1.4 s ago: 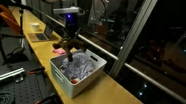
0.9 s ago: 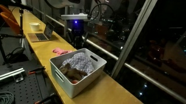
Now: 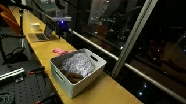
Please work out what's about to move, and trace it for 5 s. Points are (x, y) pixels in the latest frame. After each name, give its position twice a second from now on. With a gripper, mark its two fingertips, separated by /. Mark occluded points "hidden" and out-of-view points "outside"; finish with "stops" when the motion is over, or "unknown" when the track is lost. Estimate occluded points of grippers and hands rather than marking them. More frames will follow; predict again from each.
pink cloth: (62, 52) (62, 52) (62, 52) (63, 52) (65, 52) (67, 50) (68, 45) (67, 44) (76, 47) (82, 54) (85, 62)
gripper: (70, 39)/(61, 39) (69, 41)/(61, 42) (69, 46)/(61, 47) (71, 54)/(64, 54) (70, 54)/(67, 54) (70, 51)/(70, 51) (73, 44)/(73, 44) (70, 42)/(70, 42) (82, 48)/(82, 48) (88, 50)/(87, 50) (89, 52)/(83, 51)

